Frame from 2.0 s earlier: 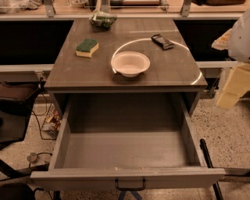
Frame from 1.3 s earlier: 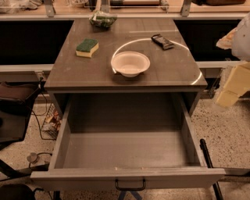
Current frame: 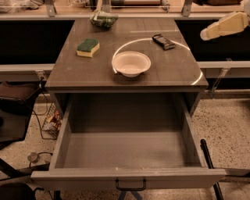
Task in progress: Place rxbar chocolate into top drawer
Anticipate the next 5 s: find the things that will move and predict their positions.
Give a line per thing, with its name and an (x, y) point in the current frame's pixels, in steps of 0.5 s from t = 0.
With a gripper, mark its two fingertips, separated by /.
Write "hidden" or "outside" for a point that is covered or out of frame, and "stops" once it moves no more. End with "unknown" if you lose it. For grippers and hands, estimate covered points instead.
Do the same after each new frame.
robot gripper: (203, 35)/(238, 12) (196, 35)/(224, 18) (189, 35)/(209, 24) (181, 42)/(202, 28) (172, 49)/(195, 32) (165, 54)/(189, 34) (162, 54)/(186, 32) (158, 51)/(182, 30) (156, 50)/(179, 31) (155, 50)/(178, 33) (156, 52)/(178, 35)

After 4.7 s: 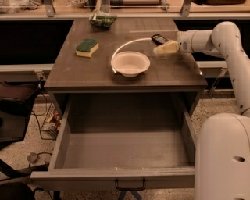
black rxbar chocolate bar: (162, 42) (162, 42) (162, 42) (161, 42) (158, 42) (153, 41) stops
robot gripper: (155, 51)/(178, 34) (156, 52)/(178, 36) (154, 52)/(174, 37) (153, 51)/(169, 38) (153, 50)/(164, 39) (156, 46)/(159, 41) (158, 45)/(158, 42) stops

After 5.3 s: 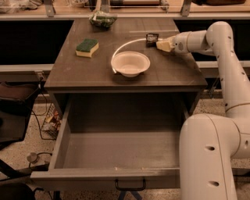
black rxbar chocolate bar: (152, 40) (152, 40) (152, 40) (158, 34) (175, 16) hidden hidden hidden hidden hidden hidden
robot gripper: (158, 45)/(158, 42) (158, 45)/(158, 42) (158, 45)/(158, 42) (164, 35)/(164, 32) (181, 8)/(182, 5) outside outside outside outside outside outside

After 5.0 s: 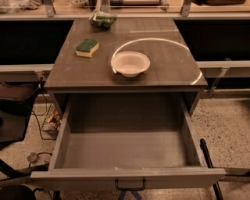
black rxbar chocolate bar: hidden hidden hidden (154, 24) (149, 42) (144, 60) (136, 87) (134, 112) (134, 126) (128, 131) (125, 133)
robot gripper: outside outside outside (168, 7)/(168, 6) (162, 25)/(163, 22) (156, 44)/(157, 39) (146, 75)/(147, 70) (143, 102)/(145, 99) (142, 119)/(143, 115) (136, 125)/(137, 122) (132, 128)/(133, 125)

